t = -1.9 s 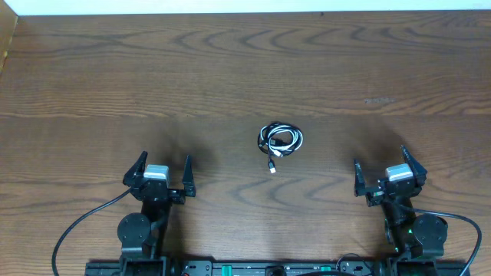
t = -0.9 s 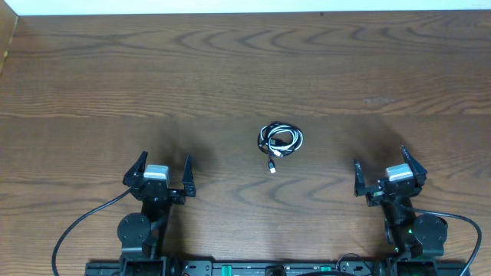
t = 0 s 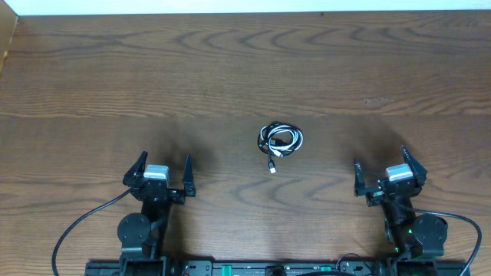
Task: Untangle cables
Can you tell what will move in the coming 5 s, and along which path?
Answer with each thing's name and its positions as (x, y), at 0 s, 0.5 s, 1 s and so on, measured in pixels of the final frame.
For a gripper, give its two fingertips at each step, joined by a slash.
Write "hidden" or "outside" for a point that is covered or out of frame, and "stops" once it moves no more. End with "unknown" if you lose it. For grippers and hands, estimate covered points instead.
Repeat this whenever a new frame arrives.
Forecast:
robot's left gripper: (148, 152)/(189, 157) (148, 152)/(189, 157) (148, 152)/(189, 157) (148, 152)/(189, 157) (148, 152)/(189, 157) (148, 152)/(189, 157) (149, 155)/(189, 158) (157, 164)/(194, 165) (154, 165)/(192, 163) (151, 158)/(190, 156) (151, 158)/(190, 156)
robot's right gripper: (356, 160)/(399, 149) (356, 160)/(399, 149) (356, 160)/(399, 149) (356, 160)/(399, 149) (356, 160)/(399, 149) (356, 160)/(399, 149) (355, 160)/(399, 149) (356, 159)/(398, 150) (354, 161)/(393, 154) (357, 150)/(397, 147) (359, 135)/(401, 127)

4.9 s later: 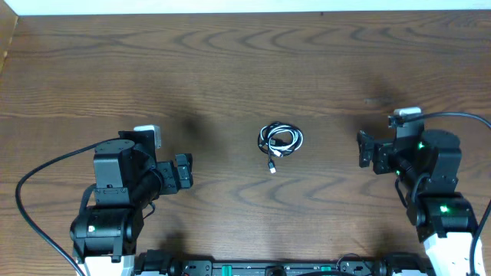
black cable: (277, 141) (277, 141) (277, 141) (277, 141) (277, 141) (277, 141) (277, 141) (275, 144) (272, 143) (272, 143) (275, 151)
white cable: (282, 139) (282, 139) (282, 139) (282, 139) (282, 139) (282, 139) (281, 139) (279, 142) (277, 141) (278, 140) (280, 149)
robot's left gripper: (151, 158)/(190, 156) (151, 157)/(190, 155) (161, 146)/(198, 142) (218, 140)/(253, 145) (233, 123)/(267, 127) (225, 134)/(260, 136) (218, 141)/(253, 143) (216, 144)/(252, 146) (219, 145)/(255, 147) (236, 142)/(269, 146) (236, 142)/(269, 146)
robot's right gripper: (359, 135)/(400, 130) (350, 131)/(391, 113) (342, 129)/(380, 111) (347, 135)/(384, 130) (345, 134)/(382, 131) (333, 141)/(368, 137) (295, 119)/(319, 115) (288, 137)/(302, 135) (286, 140)/(286, 140) (281, 134)/(281, 134) (285, 145)/(285, 145)

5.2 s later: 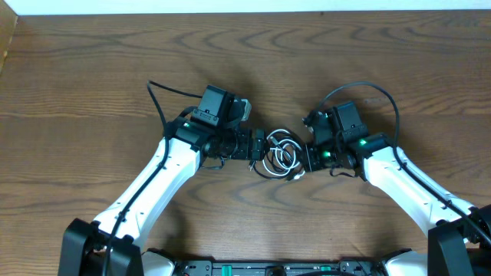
black cable: (277, 155) (289, 157) (283, 157) (279, 157) (278, 157) (278, 157) (276, 157) (272, 154) (271, 155) (274, 162) (276, 168)
white cable: (282, 155) (291, 156) (285, 156) (282, 157) (280, 157) (279, 157) (278, 157) (276, 154) (276, 154) (277, 161) (279, 167)
robot's left gripper: (236, 145)/(269, 148) (240, 136)/(272, 139) (240, 141)/(272, 141) (248, 155)/(280, 153) (254, 159)/(287, 160) (251, 157)/(283, 158) (250, 157)/(283, 158) (244, 161)/(277, 162) (238, 163)/(271, 164) (238, 163)/(271, 164) (254, 168)/(255, 168)
robot's right gripper: (299, 158)/(299, 158) (312, 165)/(312, 165) (299, 163)/(299, 163) (296, 162)/(296, 162) (293, 161)/(293, 161) (288, 162)/(288, 162) (286, 162)/(286, 162) (281, 160)/(281, 160) (286, 129)/(286, 129) (328, 123)/(328, 124) (307, 150)/(313, 150)

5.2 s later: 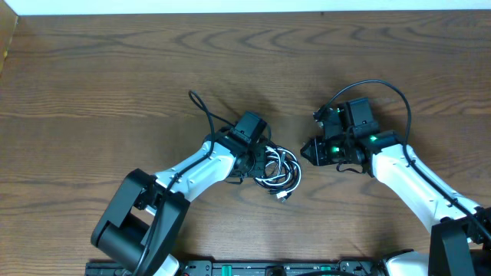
black cable: (277, 171) (279, 165) (281, 158) (284, 153) (291, 148) (298, 144) (301, 142) (287, 145) (278, 149) stops
white cable: (279, 169) (281, 164) (283, 158) (286, 153) (299, 151) (312, 149) (312, 147) (288, 149) (274, 151) (277, 151) (274, 156)
robot's left gripper: (254, 169)/(255, 169) (259, 155)/(260, 155) (275, 147)/(276, 147) (294, 142)/(295, 142) (292, 140)/(293, 140) (236, 127)/(237, 127) (206, 131)/(219, 126) (235, 147)/(249, 145) (248, 151)/(262, 150) (250, 156)/(264, 154) (260, 162)/(261, 161)
robot's right gripper: (302, 152)/(308, 151) (300, 152)/(308, 151) (286, 157)/(296, 155) (286, 160)/(295, 157) (320, 156)/(324, 157) (349, 158)/(349, 158) (317, 151)/(317, 151) (282, 151)/(282, 151) (274, 152)/(274, 152) (273, 153)/(273, 153) (269, 155)/(269, 155)

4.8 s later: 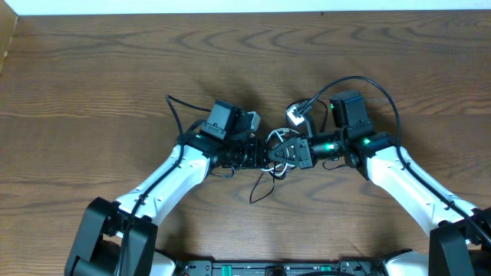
black cable: (282, 152) (275, 151) (268, 149) (260, 151) (266, 154) (267, 150) (260, 146) (260, 143) (268, 145) (275, 151) (292, 155)
white cable: (279, 151) (267, 163) (261, 157) (260, 159) (271, 161) (264, 161) (254, 159) (257, 155) (269, 155) (281, 158) (291, 172)
robot's left gripper: (261, 158)/(273, 158) (242, 168)/(243, 168) (239, 154)/(240, 154) (239, 155)/(240, 155) (248, 150)/(249, 150) (256, 148)/(257, 148) (239, 140)/(240, 140) (252, 132)/(253, 132) (277, 143)/(278, 143) (278, 138)/(279, 138) (277, 129)/(278, 129)
robot's right gripper: (270, 155)/(270, 155) (280, 159)/(280, 159) (340, 160)/(340, 160) (283, 150)/(295, 145) (275, 151)/(286, 144) (311, 164)/(321, 163) (319, 147)/(341, 148) (270, 157)/(281, 147) (273, 145)/(289, 141) (274, 147)/(287, 146) (300, 165)/(312, 165)

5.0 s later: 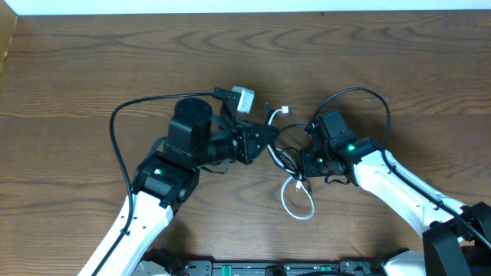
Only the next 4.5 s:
black cable: (292, 155) (287, 167) (282, 192) (289, 168) (285, 155) (279, 153) stops
white cable: (291, 172) (279, 178) (283, 205) (275, 175) (270, 153) (267, 150) (271, 149) (272, 148) (272, 148) (267, 154)
robot's left gripper: (277, 129)/(278, 129) (259, 123)/(260, 124) (245, 141)/(263, 140) (235, 165)/(254, 162) (233, 165)/(252, 163) (239, 152)/(255, 150) (245, 152)/(258, 149) (251, 148)/(263, 142) (252, 150)/(261, 144) (256, 147)/(257, 146)
robot's right gripper: (300, 165)/(312, 165) (291, 174)/(291, 174) (277, 183)/(277, 183) (261, 151)/(261, 151) (262, 126)/(262, 126) (258, 127)/(258, 127) (258, 129)/(258, 129) (258, 129)/(258, 129) (258, 129)/(258, 129) (262, 140)/(262, 140)

